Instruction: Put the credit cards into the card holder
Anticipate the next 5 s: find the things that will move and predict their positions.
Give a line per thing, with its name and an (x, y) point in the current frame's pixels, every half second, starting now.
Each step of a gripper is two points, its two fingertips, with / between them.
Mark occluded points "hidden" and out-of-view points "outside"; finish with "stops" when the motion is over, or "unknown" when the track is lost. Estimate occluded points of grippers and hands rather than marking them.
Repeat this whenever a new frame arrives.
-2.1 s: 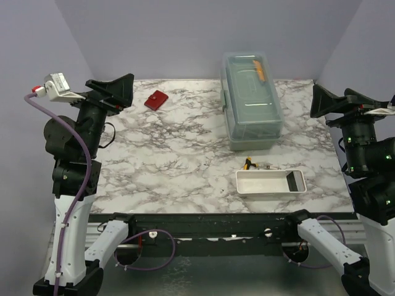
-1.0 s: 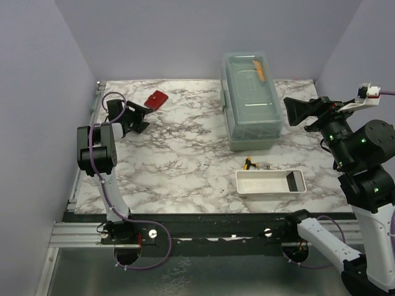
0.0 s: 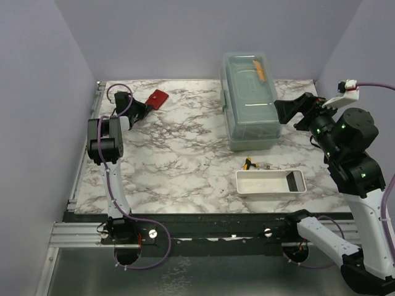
red card holder: (157, 99) (168, 132) (177, 159) (177, 162) (177, 163) (178, 164) (182, 164) stops
robot's left gripper: (151, 106)/(151, 106) (162, 130)/(162, 130) (171, 161)/(172, 159) (163, 162)/(176, 148) (161, 159)/(175, 151) (167, 171)/(174, 166) (176, 176)/(178, 173) (171, 179)/(177, 169) (169, 171)/(178, 159) (174, 170)/(177, 165) (175, 170)/(177, 166)
robot's right gripper: (277, 100)/(299, 104) (250, 109)/(271, 109) (202, 137)/(220, 133) (194, 145)/(209, 145) (186, 163)/(196, 165) (184, 166)/(194, 170) (182, 163)/(191, 167) (184, 162)/(192, 166) (186, 160)/(194, 163) (183, 158)/(190, 161) (183, 157)/(188, 159)

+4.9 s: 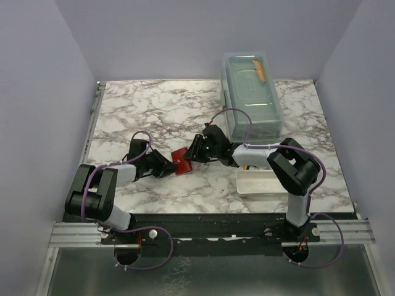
red card holder: (181, 161) (180, 162) (181, 163) (185, 162) (185, 162) (184, 162) (185, 163) (186, 165) (191, 160) (187, 166) (185, 170)
robot's left gripper: (175, 170)/(177, 166) (174, 172)/(177, 168) (171, 162)/(178, 156) (178, 168)/(185, 164) (173, 168)/(184, 162) (174, 162)/(184, 157) (177, 163)/(183, 160) (178, 167)/(178, 167) (184, 162)/(184, 162) (176, 169)/(176, 169) (166, 179)/(166, 179)
robot's right gripper: (183, 157)/(188, 159) (186, 160)/(186, 160) (187, 160)/(187, 160) (190, 159)/(190, 159) (191, 159)/(191, 159) (190, 160)/(190, 160) (192, 161)/(192, 161) (193, 161)/(194, 161) (192, 162)/(206, 156) (190, 164)/(202, 159) (181, 161)/(192, 159)

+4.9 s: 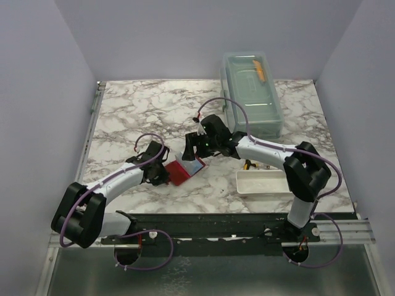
red card holder: (185, 170) (185, 170) (185, 168) (185, 169) (186, 169) (185, 168) (178, 170) (173, 171) (173, 170) (176, 167) (177, 166)
robot's left gripper: (166, 180)/(166, 180) (164, 178)/(166, 176) (155, 168)/(164, 161) (176, 163)/(178, 162) (172, 174)/(174, 173) (171, 174)/(173, 173) (170, 174)/(171, 173) (166, 175)/(167, 173) (162, 173)/(165, 171) (166, 172)/(168, 170) (166, 171)/(168, 170)
robot's right gripper: (182, 159)/(194, 156) (176, 173)/(184, 171) (172, 175)/(180, 172) (177, 178)/(181, 177) (189, 160)/(201, 158) (187, 166)/(199, 164) (180, 165)/(189, 164) (170, 173)/(178, 171) (178, 161)/(190, 162) (177, 164)/(187, 166) (180, 165)/(191, 167)

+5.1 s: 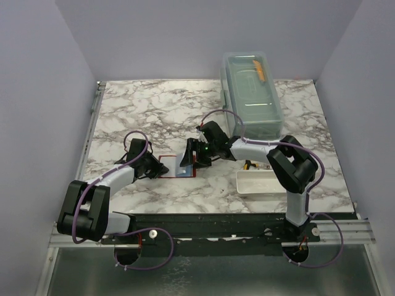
red card holder: (177, 166) (179, 166) (180, 166) (181, 170) (183, 169) (184, 168) (184, 168) (185, 169) (186, 169) (187, 170) (194, 168)
robot's left gripper: (166, 171)/(168, 170) (167, 171)/(168, 170) (170, 170)/(171, 169) (167, 177)/(170, 174) (167, 172)/(171, 168) (168, 169)/(172, 165) (166, 175)/(170, 171) (166, 175)/(170, 171) (167, 169)/(171, 164) (174, 164)/(180, 157) (184, 162)/(191, 154)
robot's right gripper: (181, 165)/(192, 167) (177, 164)/(187, 166) (169, 163)/(178, 164) (172, 163)/(179, 164) (175, 166)/(181, 167) (179, 169)/(190, 165) (176, 175)/(189, 165) (178, 172)/(187, 166) (182, 170)/(191, 167) (182, 170)/(190, 169) (186, 170)/(200, 167)

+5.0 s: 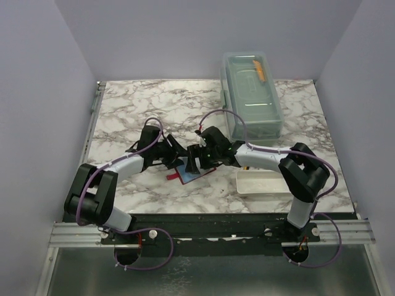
robot's left gripper: (185, 162)/(191, 154) (195, 158)/(201, 151) (194, 159)/(202, 151) (186, 164)/(196, 157) (179, 170)/(189, 164) (177, 172)/(187, 166) (175, 170)/(184, 164) (177, 170)/(185, 165) (174, 178)/(181, 174) stops
robot's right gripper: (186, 170)/(200, 167) (196, 168)/(204, 166) (207, 167)/(213, 165) (208, 169)/(220, 165) (200, 167)/(215, 162) (204, 167)/(212, 165) (203, 166)/(208, 164) (195, 166)/(206, 163) (192, 168)/(202, 165) (187, 171)/(196, 169) (193, 165)/(205, 161)

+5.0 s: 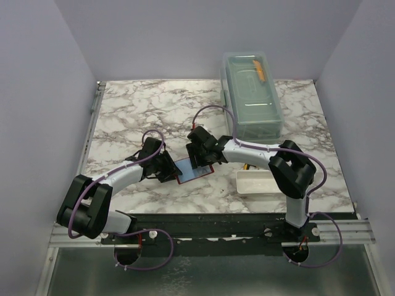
white rectangular tray: (271, 182) (271, 182) (271, 182) (271, 182) (271, 182) (266, 178) (261, 174) (258, 171) stops
stack of dark credit cards: hidden hidden hidden hidden (295, 181) (289, 175) (284, 169) (280, 165) (279, 162) (278, 160) hidden
small yellow and black tool: (250, 164) (250, 164) (250, 164) (250, 164) (250, 164) (246, 161) (242, 159) (239, 157) stops
robot's left gripper: (175, 177)/(181, 172) (175, 177)/(181, 172) (175, 177)/(181, 172) (179, 166)/(190, 159) (203, 165)/(215, 160) (214, 168)/(227, 164) (213, 155)/(227, 156) (206, 153)/(221, 153) (205, 154)/(218, 154) (205, 153)/(217, 153) (203, 152)/(216, 151)
robot's right gripper: (193, 165)/(206, 161) (198, 164)/(206, 162) (197, 165)/(211, 161) (227, 161)/(248, 161) (274, 160)/(291, 174) (270, 159)/(281, 174) (261, 159)/(267, 165) (254, 148)/(263, 155) (276, 139)/(295, 140) (283, 165)/(296, 160) (280, 166)/(291, 160)

